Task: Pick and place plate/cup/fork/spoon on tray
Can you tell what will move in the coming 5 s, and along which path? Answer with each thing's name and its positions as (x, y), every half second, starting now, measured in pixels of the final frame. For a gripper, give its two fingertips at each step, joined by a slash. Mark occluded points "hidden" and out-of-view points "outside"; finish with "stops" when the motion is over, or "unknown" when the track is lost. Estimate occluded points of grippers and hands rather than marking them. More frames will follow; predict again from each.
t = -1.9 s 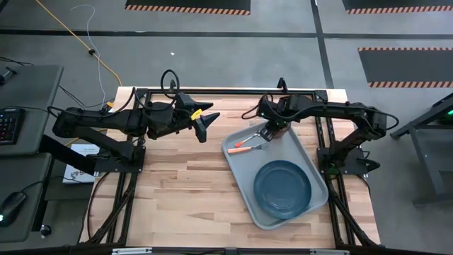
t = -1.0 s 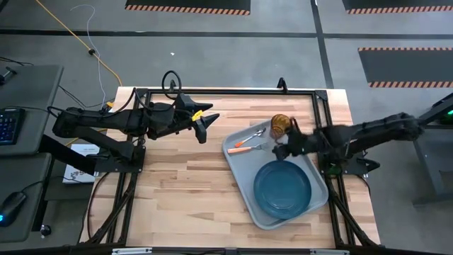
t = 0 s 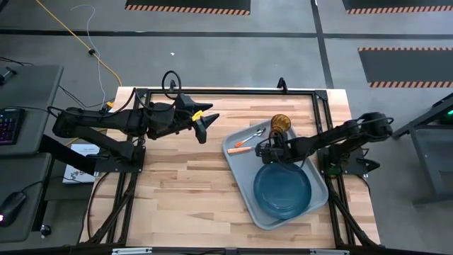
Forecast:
robot's left gripper: (213, 105)/(219, 114) (214, 106)/(219, 115) (214, 106)/(219, 115) (214, 106)/(219, 115) (214, 106)/(219, 115) (215, 110)/(219, 119) (198, 115)/(198, 115) stops
robot's right gripper: (265, 150)/(269, 150) (266, 146)/(269, 146) (267, 145)/(270, 146) (268, 144)/(272, 145) (263, 153)/(266, 153) (229, 156)/(229, 156) (227, 155)/(227, 155) (228, 154)/(228, 154) (233, 153)/(233, 153) (234, 152)/(234, 152) (237, 150)/(237, 150)

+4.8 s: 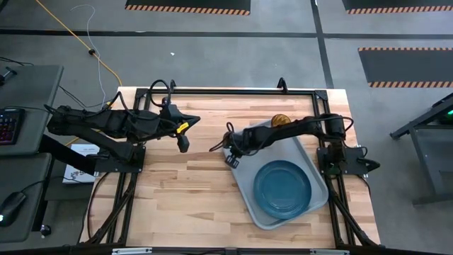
robot's left gripper: (200, 118)/(200, 118) (199, 118)/(199, 118) (199, 121)/(199, 121) (178, 128)/(178, 128) (170, 140)/(170, 140) (176, 147)/(176, 147) stops
robot's right gripper: (233, 152)/(233, 152) (255, 154)/(255, 154) (255, 141)/(255, 141) (255, 140)/(255, 140) (255, 140)/(255, 140) (255, 144)/(255, 144) (264, 157)/(264, 157) (282, 146)/(282, 146) (281, 150)/(281, 150) stops

